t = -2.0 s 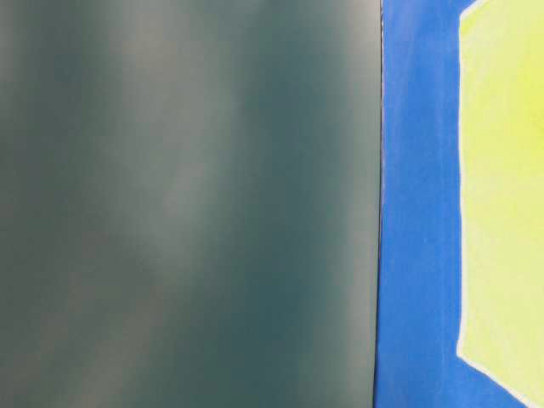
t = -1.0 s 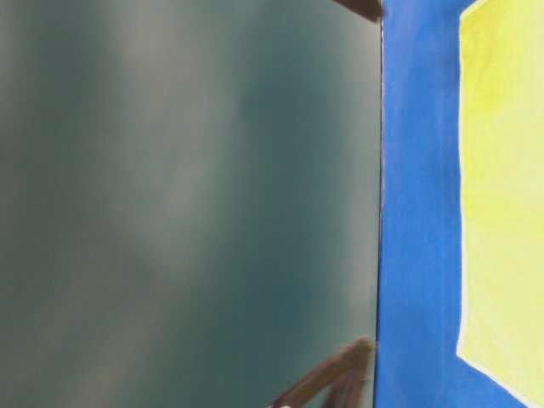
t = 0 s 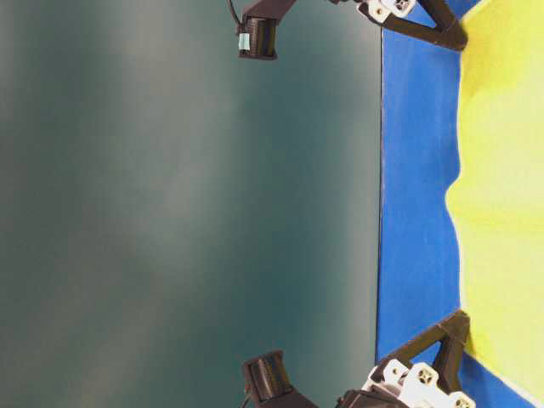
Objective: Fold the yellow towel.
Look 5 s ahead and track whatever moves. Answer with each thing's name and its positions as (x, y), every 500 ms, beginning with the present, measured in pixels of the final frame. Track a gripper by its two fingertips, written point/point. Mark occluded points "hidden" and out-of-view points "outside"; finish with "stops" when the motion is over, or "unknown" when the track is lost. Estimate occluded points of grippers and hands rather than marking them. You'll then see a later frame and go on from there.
yellow towel: (503, 196) (491, 197) (489, 196) (498, 199) hidden hidden hidden hidden hidden hidden (494, 219)
left gripper: (464, 311)/(469, 318) (437, 338)/(441, 345) (434, 338)/(439, 345) (458, 359)/(463, 367) outside outside outside (511, 381)/(516, 395) (531, 398)/(537, 406) outside (364, 364)/(368, 374)
right gripper: (462, 49)/(467, 42) (421, 58)/(426, 50) (417, 46)/(422, 38) (437, 14)/(443, 6) outside outside outside outside outside outside outside

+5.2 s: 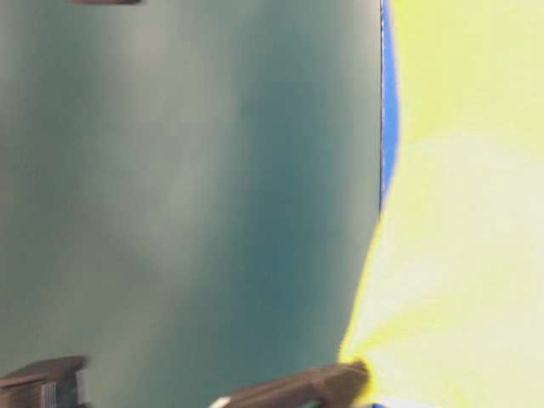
yellow towel: (463, 212) (422, 202) (391, 141) (420, 84) (447, 58) (470, 81) (492, 104) (494, 114) (495, 122) (494, 124) (493, 126)
left gripper: (364, 364)/(368, 374) (316, 350)/(323, 361) (321, 185)/(331, 195) (336, 69)/(354, 73) (378, 22)/(397, 24) (462, 75)/(471, 82) (542, 128)/(542, 140) (542, 132)/(542, 150) (542, 136)/(542, 157) outside outside
right gripper: outside (321, 2)/(327, 0) (280, 78)/(285, 71) (283, 87)/(288, 80) (299, 104)/(304, 97) (335, 134)/(340, 127) (370, 164)/(375, 157) (376, 167)/(383, 161) (382, 170)/(388, 163) outside outside

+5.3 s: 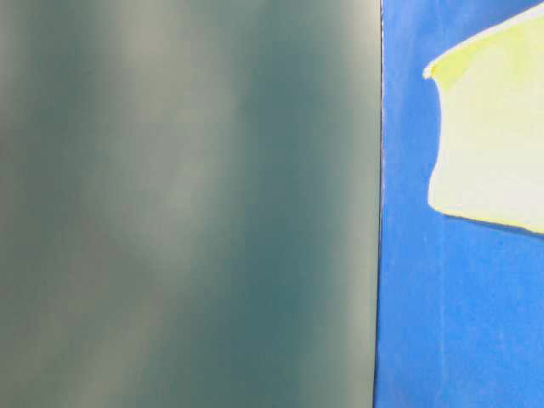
yellow towel: (493, 127) (493, 127) (493, 127) (493, 129) (493, 130) (484, 130) (479, 128) (498, 123) (517, 118) (527, 117) (530, 114)
left gripper: outside (276, 380)/(284, 384) (353, 237)/(359, 243) (400, 219)/(406, 225) (447, 203)/(452, 209) (425, 206)/(430, 212) (416, 211)/(422, 218) (474, 219)/(477, 229) (532, 228)/(533, 240) (542, 240)/(542, 259) (542, 255)/(542, 287)
right gripper: outside outside (388, 49)/(394, 42) (417, 69)/(423, 62) (447, 90)/(452, 82) (427, 87)/(432, 80) (418, 80)/(424, 72) (465, 51)/(471, 42) (511, 22)/(519, 12) outside outside

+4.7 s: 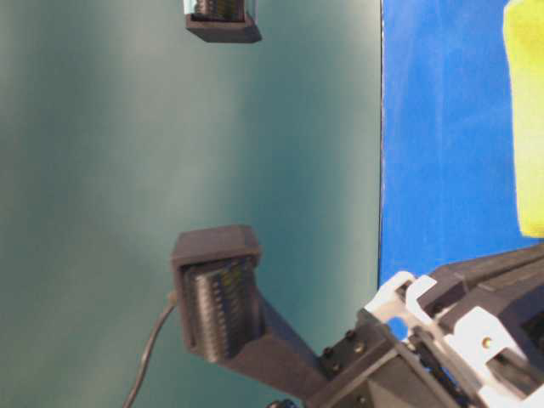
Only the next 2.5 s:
left gripper: (542, 245)/(542, 268) (528, 262)/(536, 294) (466, 270)/(505, 299) outside outside outside

